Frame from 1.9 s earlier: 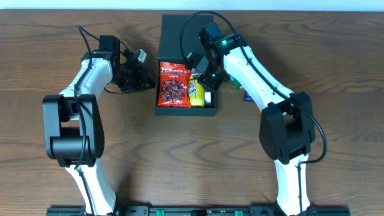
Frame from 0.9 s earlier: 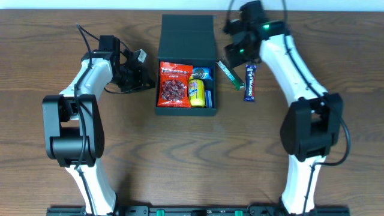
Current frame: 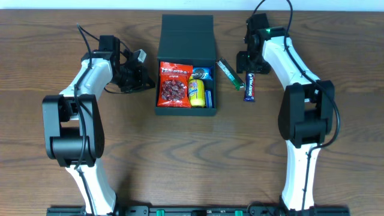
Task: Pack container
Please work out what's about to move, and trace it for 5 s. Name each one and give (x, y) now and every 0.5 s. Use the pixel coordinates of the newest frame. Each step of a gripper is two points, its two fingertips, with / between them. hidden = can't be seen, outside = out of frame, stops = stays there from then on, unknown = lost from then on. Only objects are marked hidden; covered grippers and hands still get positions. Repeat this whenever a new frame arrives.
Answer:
blue Dairy Milk chocolate bar: (250, 83) (250, 83) (250, 76) (249, 68) (221, 68) (209, 82) (206, 88) stops
right gripper: (241, 73)/(254, 74) (246, 75)/(254, 75) (247, 67)/(253, 68) (246, 58)/(252, 58) (217, 58)/(224, 58) (204, 72)/(211, 72) (201, 78)/(208, 78) (201, 77)/(211, 77) (195, 70)/(207, 70) (216, 67)/(225, 69) (227, 66)/(234, 69)

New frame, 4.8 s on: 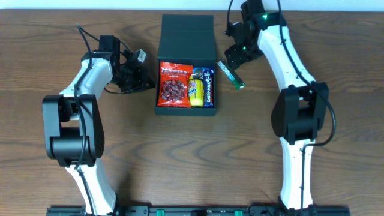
green snack bar: (230, 74) (230, 74) (231, 74) (231, 72) (235, 70) (239, 68) (240, 67) (240, 67) (241, 71) (242, 72) (226, 75)
right gripper: (229, 65)/(235, 69) (224, 68)/(232, 69) (220, 71)/(229, 69) (220, 71)/(229, 66) (220, 69)/(228, 64) (218, 67)/(227, 63) (220, 67)/(228, 63) (224, 71)/(231, 66) (228, 72)/(234, 67) (231, 68)/(237, 64) (218, 66)/(224, 63)

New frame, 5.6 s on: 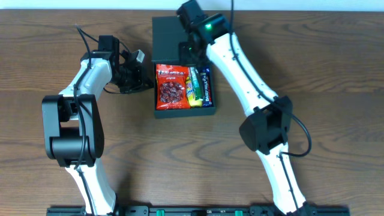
dark green box with hinged lid: (182, 67) (182, 67) (182, 67) (182, 67) (182, 67) (182, 67) (182, 67) (182, 67) (183, 60) (184, 57) (184, 65)
left gripper: (154, 87)/(154, 85) (153, 86)/(153, 84) (153, 83)/(153, 80) (151, 78)/(151, 75) (146, 67)/(145, 65) (137, 49)/(137, 47) (148, 54)/(148, 52) (152, 50)/(151, 48) (153, 42)/(153, 39) (151, 36)/(151, 32) (148, 43)/(147, 39)
right gripper: (190, 67)/(196, 67) (192, 69)/(200, 69) (207, 55)/(215, 56) (219, 44)/(228, 46) (224, 47)/(230, 49) (224, 41)/(226, 43) (216, 55)/(217, 58) (209, 50)/(211, 53) (212, 39)/(213, 43) (216, 35)/(216, 38) (220, 40)/(220, 43)

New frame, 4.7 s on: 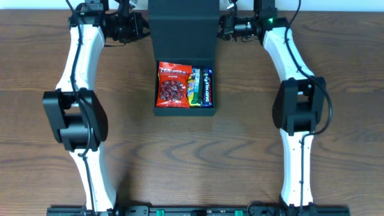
dark green box with hinged lid: (184, 56) (184, 70) (185, 88) stops
left gripper: (150, 33)/(149, 29) (146, 49)/(146, 46) (145, 46)/(144, 43) (141, 59)/(140, 56) (139, 87)/(138, 84) (136, 137)/(143, 120) (134, 170)/(147, 142) (134, 172)/(143, 143) (134, 175)/(139, 143) (136, 176)/(139, 144) (138, 176)/(141, 145)
right gripper: (218, 34)/(218, 37) (221, 44)/(221, 47) (215, 44)/(216, 47) (230, 52)/(233, 54) (228, 76)/(237, 95) (244, 139)/(260, 164) (258, 184)/(276, 212) stops

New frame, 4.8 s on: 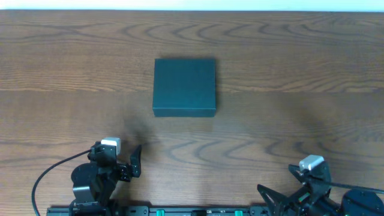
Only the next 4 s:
right gripper: (258, 185)/(275, 213) (258, 185)/(275, 213) (258, 185)/(275, 213) (251, 163)/(263, 194) (244, 153)/(253, 183) (242, 156)/(249, 184) stops

